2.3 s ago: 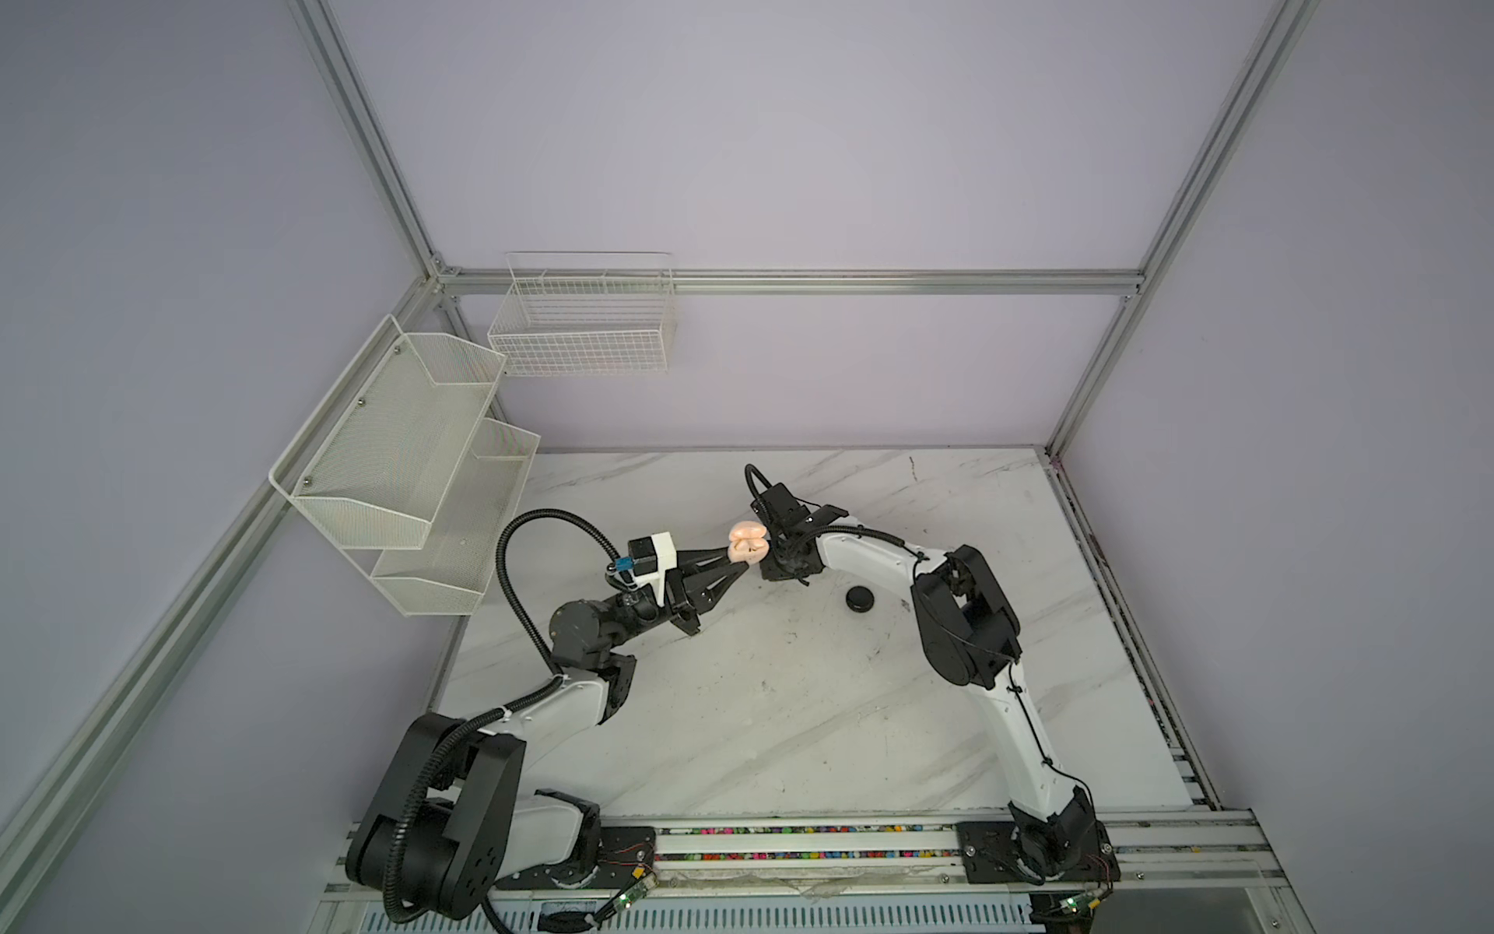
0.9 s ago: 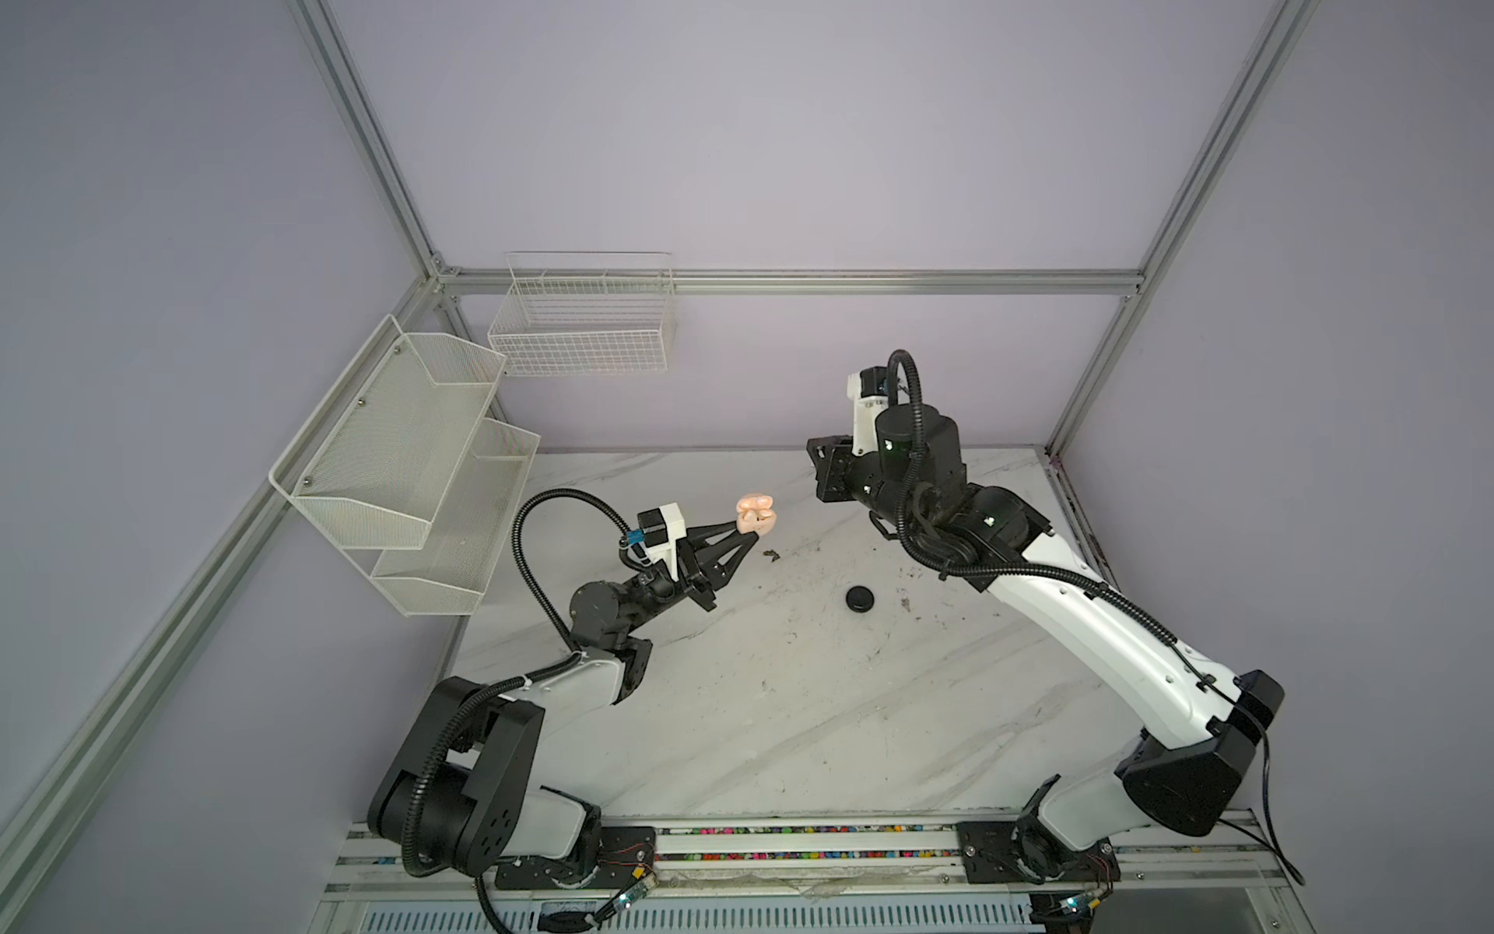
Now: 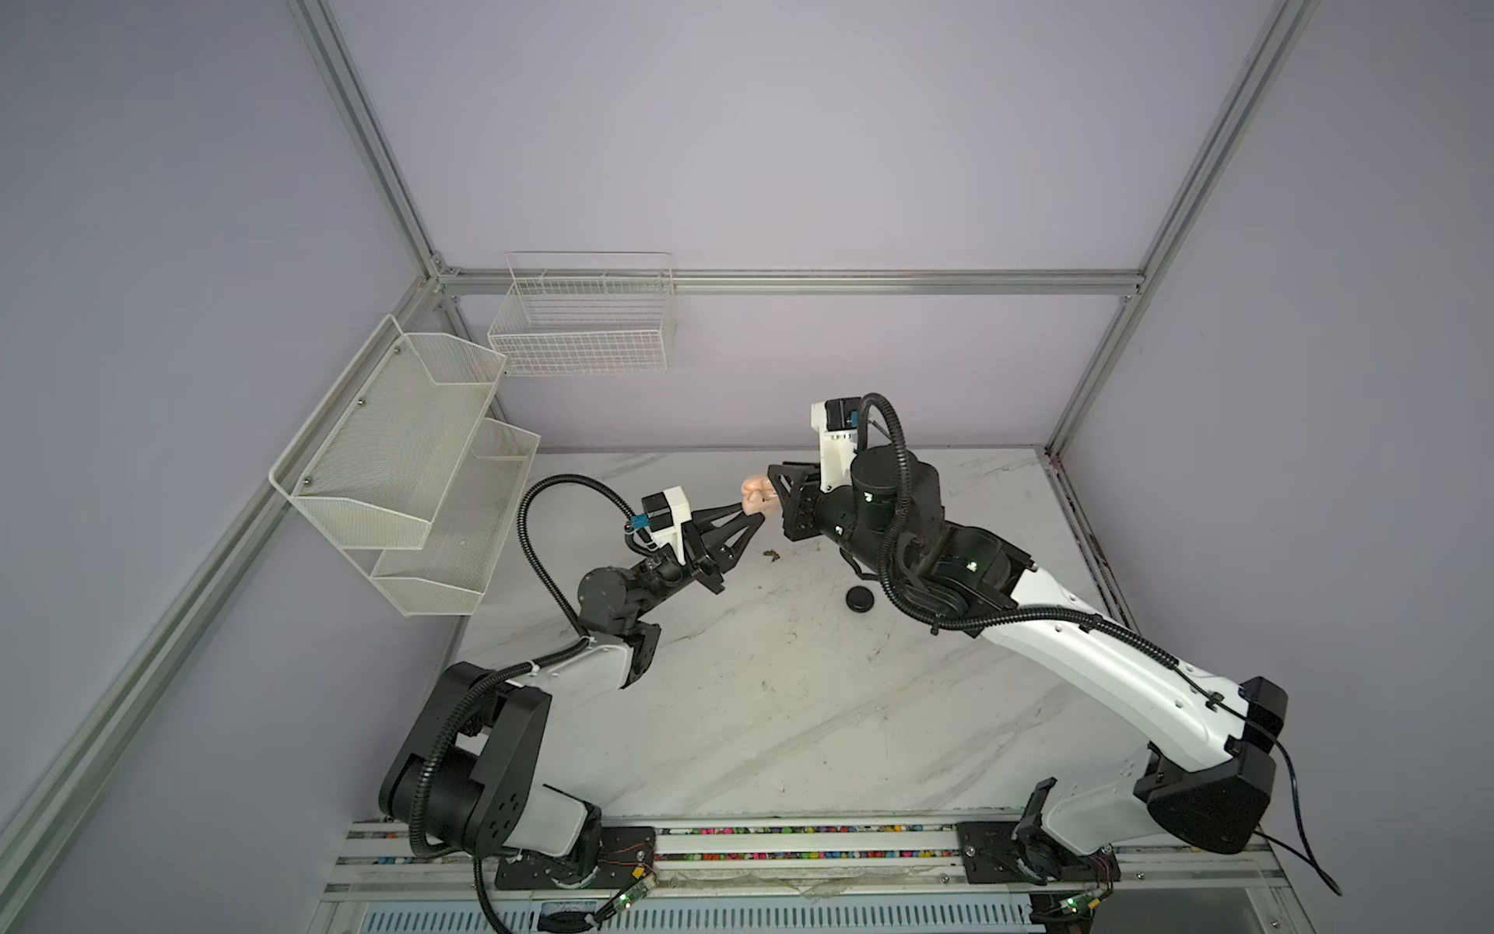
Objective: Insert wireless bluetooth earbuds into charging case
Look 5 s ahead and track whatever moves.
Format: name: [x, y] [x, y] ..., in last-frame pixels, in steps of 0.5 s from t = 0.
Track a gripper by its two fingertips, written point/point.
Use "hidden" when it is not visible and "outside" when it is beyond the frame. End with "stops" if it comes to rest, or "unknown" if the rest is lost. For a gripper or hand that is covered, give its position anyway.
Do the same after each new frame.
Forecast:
pink charging case: [759, 495] [755, 491] [755, 490] [756, 490] [755, 490] [755, 491] [756, 493] [756, 493] [768, 508] [777, 524] [780, 534]
pink earbud: [768, 483] [764, 483] [761, 484] [760, 486] [759, 486] [760, 487] [761, 489] hidden [782, 521] hidden hidden
robot's left gripper: [756, 506]/[761, 515] [754, 505]/[760, 514] [751, 501]/[757, 511] [753, 502]/[759, 512] [752, 502]/[758, 512] [752, 502]/[758, 512] [754, 503]/[759, 513] [753, 503]/[759, 513] [758, 511]/[763, 521] [774, 543]/[776, 554] [775, 545]/[777, 557]
robot's right gripper: [771, 470]/[780, 469] [768, 469]/[778, 467] [765, 469]/[775, 468] [764, 471]/[773, 469] [761, 472]/[771, 471] [760, 473]/[769, 472] [761, 478]/[771, 477] [754, 480]/[775, 475] [781, 449]/[812, 437] [779, 509]/[797, 492] [770, 535]/[783, 521]

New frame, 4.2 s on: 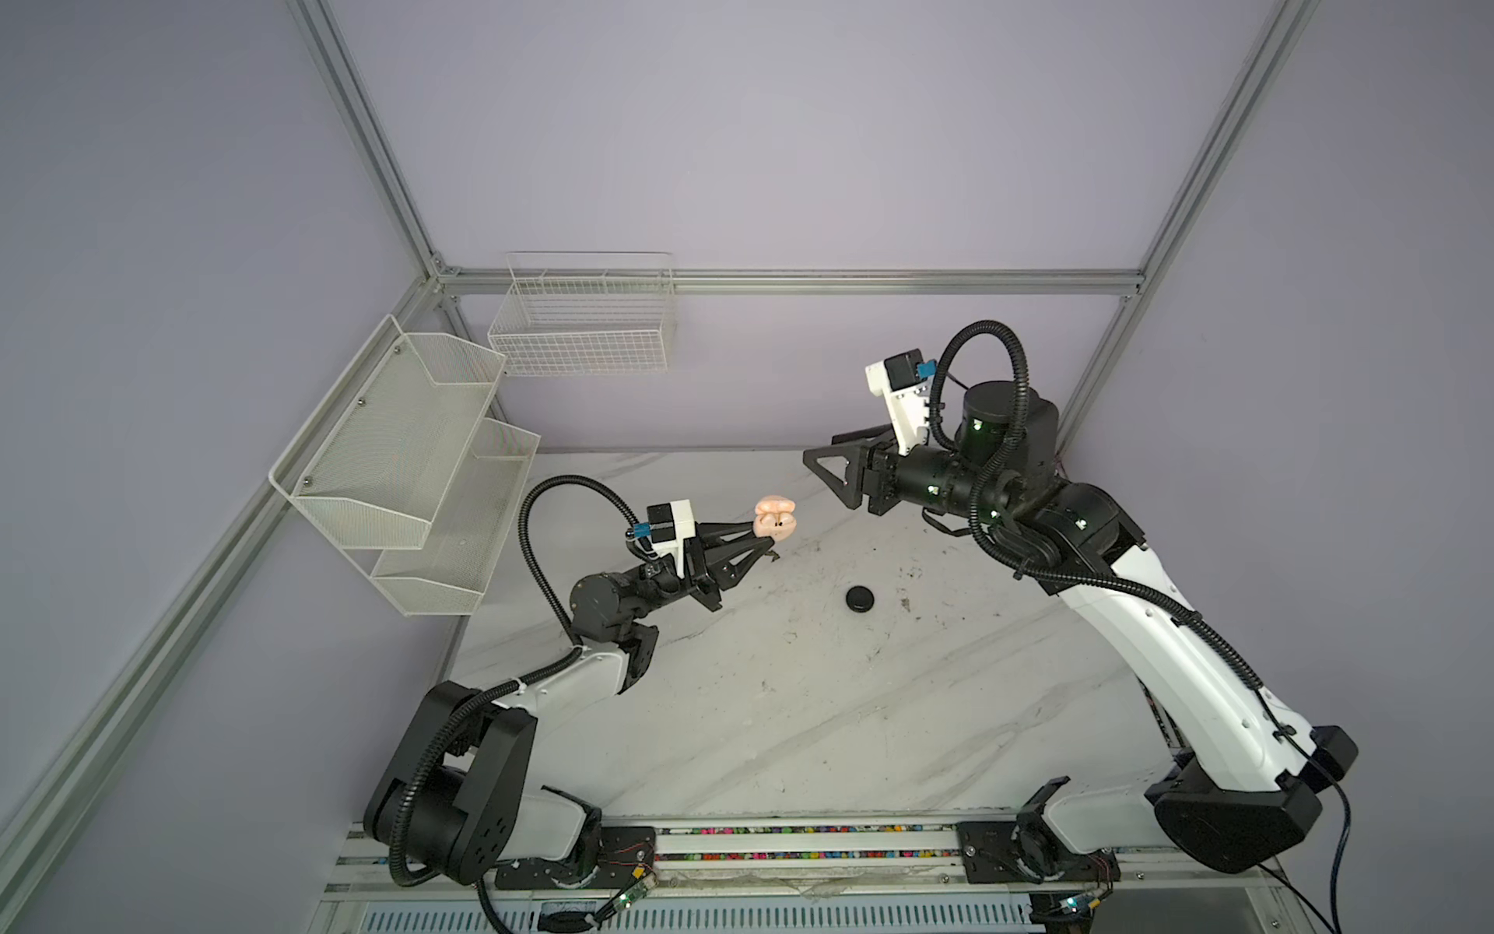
pink charging case: [775, 518] [778, 528] [781, 537] [783, 542] stops
robot's left gripper: [767, 528]/[771, 539] [775, 545]/[777, 556] stops
robot's right gripper: [803, 459]/[829, 445] [770, 531]/[785, 516] [776, 537]/[788, 523] [788, 539]/[796, 528] [799, 536]/[810, 516] [786, 534]/[788, 530] [783, 542]/[785, 538] [802, 551]/[813, 523] [787, 559]/[791, 540] [784, 549]/[785, 532] [782, 548]/[783, 537]

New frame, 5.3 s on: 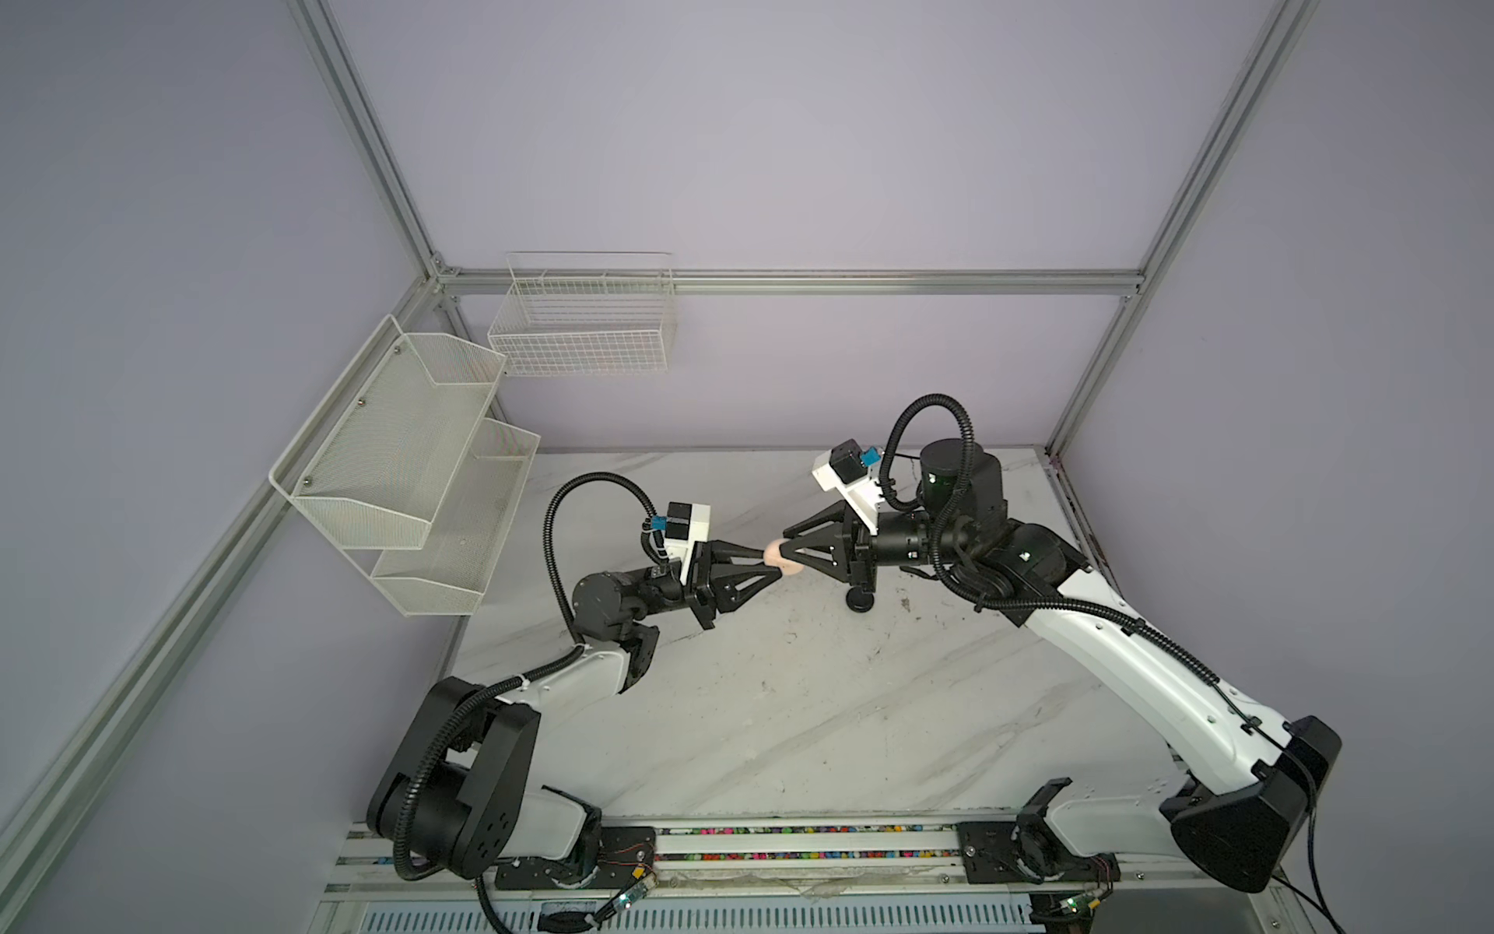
pink charging case: [782, 556] [784, 553] [782, 546] [780, 540] stops
robot's left gripper: [779, 559]/[779, 570] [778, 557]/[779, 567] [776, 552]/[776, 562] [773, 545]/[774, 555] stops
robot's right gripper: [781, 552]/[784, 541] [781, 560]/[785, 545] [778, 566]/[784, 549] [779, 570]/[787, 550] [784, 552]/[791, 532] [801, 497]/[803, 494] [773, 503]/[774, 503] [772, 505]/[773, 505] [765, 535]/[767, 535] [824, 529]/[842, 506] [793, 552]/[798, 521]

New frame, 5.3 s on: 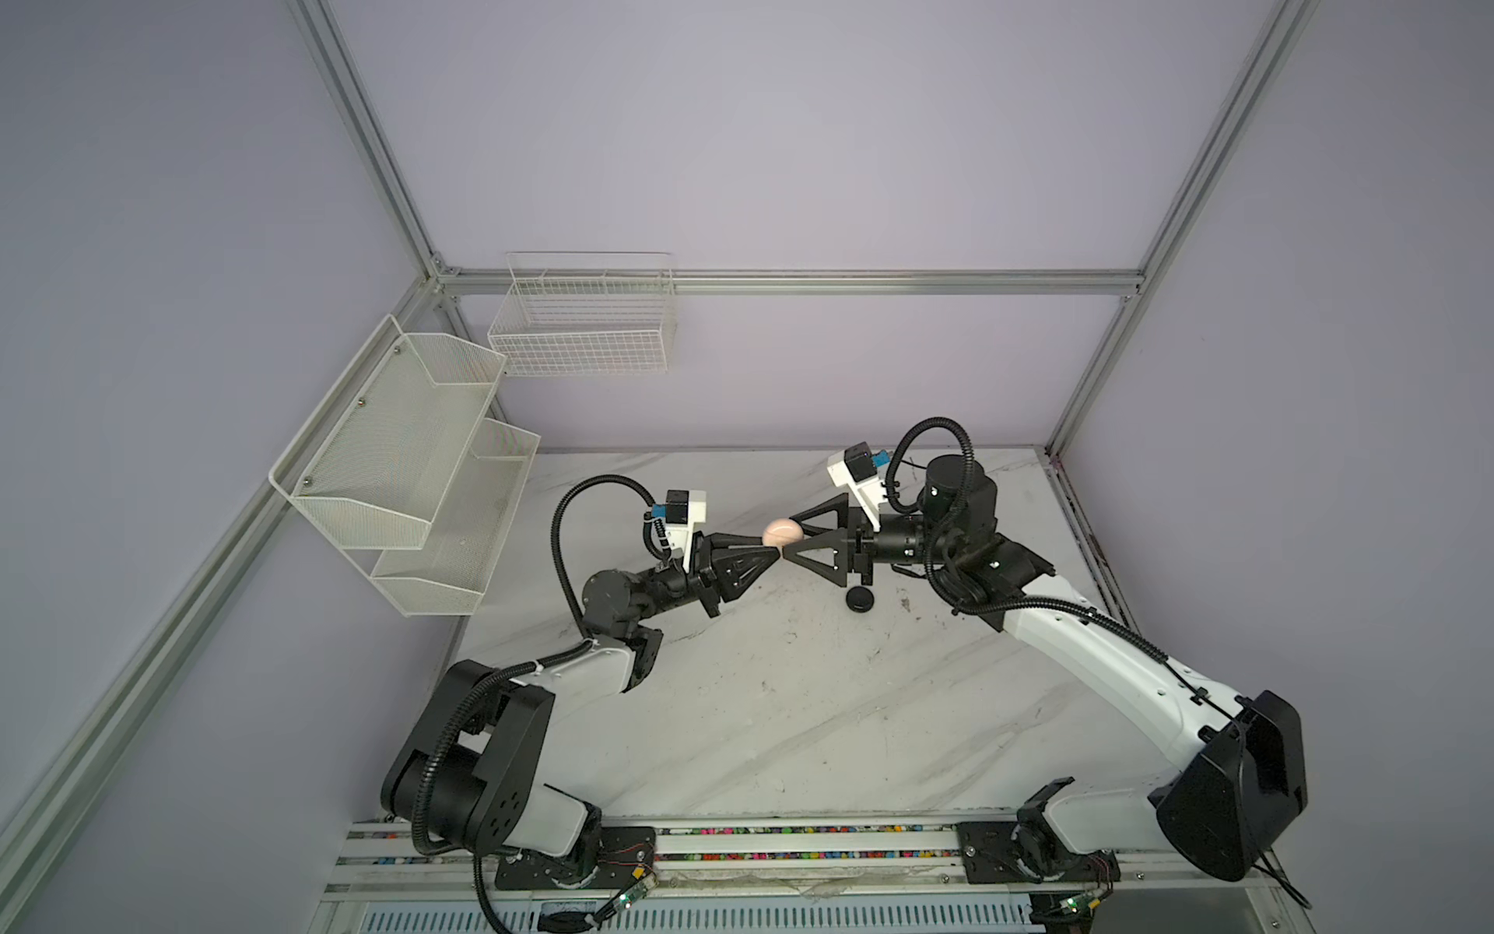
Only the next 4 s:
pink charging case: [782, 535] [782, 535] [783, 540] [791, 569] [799, 597] [803, 614] stops
robot's left gripper: [776, 545]/[777, 552] [776, 545]/[777, 552] [776, 544]/[778, 554] [718, 553]/[744, 578] [699, 577]/[734, 580] [700, 578]/[734, 580] [700, 581]/[735, 583] [622, 552]/[676, 554] [578, 575]/[633, 573]
robot's right gripper: [786, 551]/[791, 524] [783, 546]/[785, 529] [783, 544]/[784, 534] [788, 592]/[794, 587] [793, 625]/[801, 622] [798, 611]/[810, 607] [796, 596]/[819, 590] [893, 529]/[939, 519] [946, 547]/[1000, 552]

